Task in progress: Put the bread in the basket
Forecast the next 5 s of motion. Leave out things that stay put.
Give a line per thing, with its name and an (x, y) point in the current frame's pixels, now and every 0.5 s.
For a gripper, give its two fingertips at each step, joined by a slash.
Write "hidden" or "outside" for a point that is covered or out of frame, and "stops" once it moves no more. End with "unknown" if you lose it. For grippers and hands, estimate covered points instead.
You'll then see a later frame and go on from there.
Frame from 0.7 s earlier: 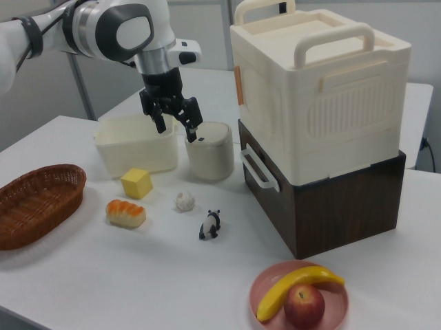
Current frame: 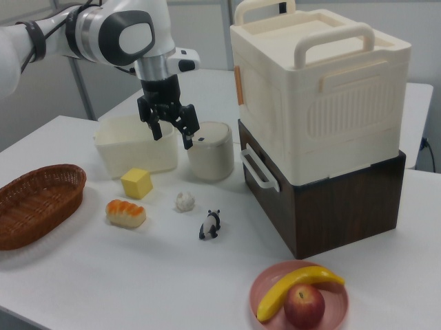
bread roll: (125, 214) (125, 214) (125, 214) (125, 214) (125, 214) (125, 214) (125, 214) (116, 205) (94, 184) (75, 176) (62, 188)
black robot gripper: (158, 139)/(188, 148) (156, 146)/(187, 155) (154, 153)/(185, 162) (140, 167)/(175, 169) (126, 183)/(165, 177) (120, 199)/(154, 190) (116, 216)/(143, 204) (106, 215)/(128, 203) (89, 192)/(106, 182) (75, 177)/(92, 168) (65, 176)/(89, 166)

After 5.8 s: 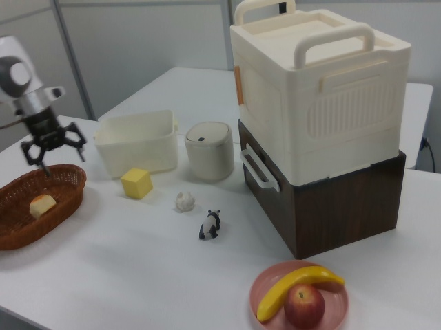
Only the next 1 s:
black robot gripper: (50, 175)/(84, 162) (89, 158)/(120, 155) (128, 140)/(157, 149)

